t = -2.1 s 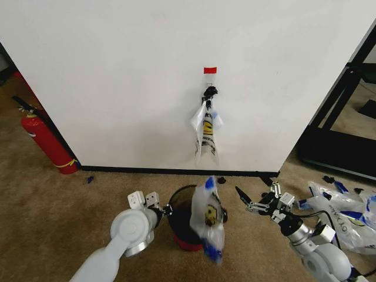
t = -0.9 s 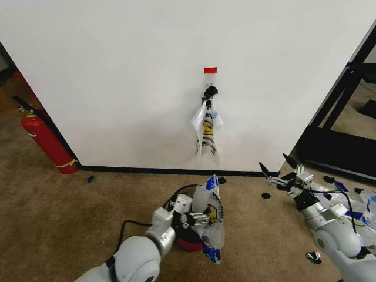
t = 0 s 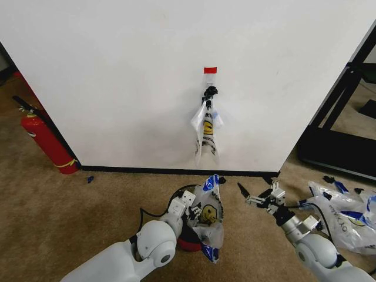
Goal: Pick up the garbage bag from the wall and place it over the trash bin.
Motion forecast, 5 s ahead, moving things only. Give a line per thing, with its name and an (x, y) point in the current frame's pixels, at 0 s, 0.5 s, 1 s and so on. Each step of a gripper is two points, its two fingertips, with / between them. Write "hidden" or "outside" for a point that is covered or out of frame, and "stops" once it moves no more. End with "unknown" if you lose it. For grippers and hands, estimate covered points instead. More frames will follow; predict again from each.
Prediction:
clear plastic bag with blue handles: (207, 216) (206, 215) (204, 214) (203, 213) (205, 214) (205, 214) (204, 214) (204, 214) (204, 215) (206, 210) (209, 205)
black and red trash bin: (194, 217) (194, 217) (194, 217) (194, 217) (194, 217) (194, 217) (194, 217) (194, 217) (194, 214) (195, 205) (199, 198)
robot's left gripper: (187, 197)/(200, 204) (190, 198)/(191, 199) (186, 197)/(186, 197) (180, 196)/(180, 196) (188, 198)/(188, 198) (189, 198)/(189, 198) (184, 196)/(185, 196) (184, 196)/(184, 196) (186, 196)/(186, 196) (188, 197)/(199, 203) (191, 161)/(208, 185)
robot's right gripper: (258, 172)/(241, 183) (246, 187)/(232, 198) (231, 194)/(220, 200) (227, 194)/(213, 199) (230, 199)/(213, 204) (229, 204)/(212, 209) (227, 201)/(209, 205) (217, 205)/(208, 206) (214, 209)/(213, 210) (217, 192)/(217, 192) (223, 193)/(223, 193)

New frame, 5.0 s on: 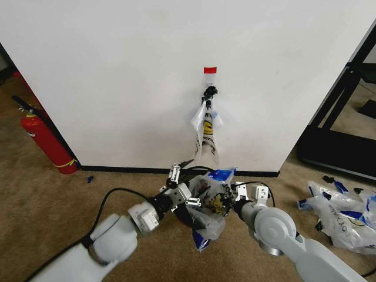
clear plastic bag with blue handles: (209, 204) (212, 207) (209, 207) (210, 206) (211, 206) (211, 206) (211, 205) (208, 200) (206, 197) (204, 195) (202, 193)
black and red trash bin: (199, 198) (202, 202) (199, 203) (201, 202) (201, 202) (200, 203) (200, 205) (201, 209) (200, 208) (199, 205) (197, 202)
robot's left gripper: (189, 161)/(207, 183) (214, 163)/(223, 189) (215, 162)/(223, 179) (214, 171)/(215, 175) (210, 167)/(215, 177) (207, 166)/(212, 179) (208, 170)/(208, 170) (191, 162)/(191, 162) (174, 166)/(174, 166) (173, 171)/(173, 171) (173, 169)/(174, 173)
robot's right gripper: (224, 193)/(223, 193) (223, 196)/(223, 196) (221, 195)/(221, 195) (222, 193)/(222, 193) (222, 193)/(222, 193) (222, 193)/(222, 193) (222, 195)/(222, 195) (223, 196)/(223, 196) (217, 193)/(217, 193) (216, 187)/(216, 187) (215, 181)/(215, 181)

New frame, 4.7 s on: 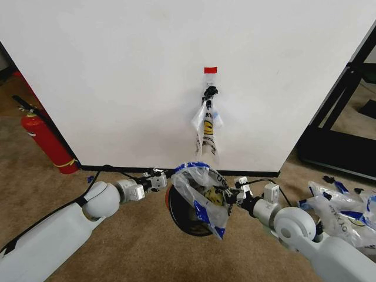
clear plastic bag with blue handles: (203, 194) (203, 193) (206, 193) (214, 179) (213, 179) (213, 177) (214, 175) (215, 170) (210, 174) (206, 181) (203, 180)
black and red trash bin: (198, 204) (197, 200) (200, 197) (207, 182) (205, 179) (205, 178) (207, 175) (211, 170) (210, 173) (207, 181) (205, 181)
robot's left gripper: (172, 172)/(172, 172) (172, 166)/(174, 176) (142, 142)/(159, 157) (172, 192)/(194, 195) (184, 191)/(200, 197) (189, 194)/(200, 198) (195, 196)/(195, 196) (185, 193)/(185, 193) (168, 190)/(168, 190) (161, 191)/(161, 191) (157, 189)/(161, 192)
robot's right gripper: (216, 184)/(216, 184) (216, 183)/(216, 183) (220, 189)/(220, 189) (228, 182)/(228, 182) (226, 181)/(226, 181) (226, 180)/(226, 180) (228, 177)/(228, 177) (232, 175)/(232, 175) (231, 177)/(231, 177) (227, 192)/(227, 192) (226, 186)/(225, 185)

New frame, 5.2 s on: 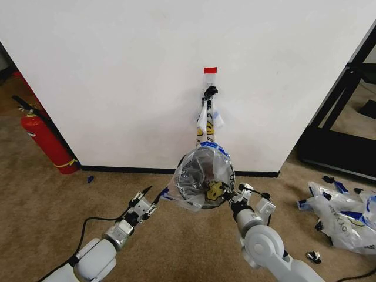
clear plastic bag with blue handles: (203, 177) (204, 178) (205, 179) (203, 179) (202, 178) (201, 177) (202, 177) (201, 178) (198, 183) (196, 186) (200, 186)
black and red trash bin: (205, 178) (205, 179) (206, 179) (203, 180) (202, 179) (202, 179) (202, 179) (203, 180) (202, 186) (201, 188) (204, 187)
robot's left gripper: (150, 188)/(158, 194) (154, 183)/(170, 199) (162, 175)/(179, 195) (161, 164)/(177, 178) (170, 166)/(180, 174) (174, 170)/(178, 174) (176, 173)/(176, 173) (172, 168)/(172, 168) (163, 168)/(163, 168) (160, 170)/(160, 170) (160, 143)/(171, 149)

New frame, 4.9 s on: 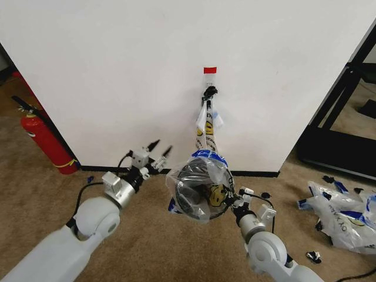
clear plastic bag with blue handles: (200, 186) (200, 185) (201, 184) (201, 184) (200, 185) (198, 187) (199, 187) (202, 180) stops
robot's left gripper: (156, 141)/(167, 146) (168, 158)/(187, 170) (174, 161)/(186, 168) (180, 163)/(182, 165) (180, 160)/(180, 160) (168, 161)/(168, 162) (160, 157)/(160, 157) (149, 154)/(158, 153) (160, 170)/(173, 173) (168, 167)/(181, 170) (173, 165)/(181, 166)

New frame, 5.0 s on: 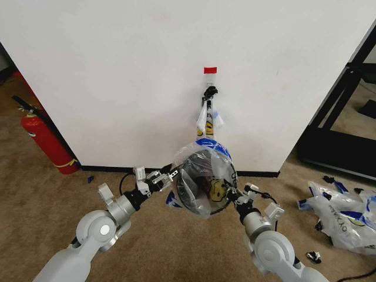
clear plastic bag with blue handles: (203, 178) (203, 178) (202, 178) (201, 179) (199, 180) (198, 176) (194, 174) (183, 185) (173, 190) (165, 194) (166, 204)
black and red trash bin: (206, 183) (206, 183) (205, 183) (204, 184) (203, 184) (202, 181) (198, 179) (186, 192) (176, 199) (167, 205) (165, 206)
robot's left gripper: (173, 165)/(181, 166) (176, 165)/(177, 165) (173, 164)/(173, 164) (167, 170)/(167, 170) (160, 168)/(161, 168) (138, 167)/(150, 174) (162, 169)/(183, 181) (185, 193)/(190, 198) (181, 195)/(181, 195) (178, 186)/(178, 186) (171, 187)/(171, 187)
robot's right gripper: (226, 179)/(226, 179) (227, 180)/(227, 179) (226, 180)/(226, 180) (222, 183)/(222, 183) (220, 185)/(220, 185) (227, 176)/(227, 176) (220, 177)/(220, 177) (209, 186)/(209, 186) (200, 189)/(200, 189) (189, 195)/(189, 195) (188, 195)/(188, 195)

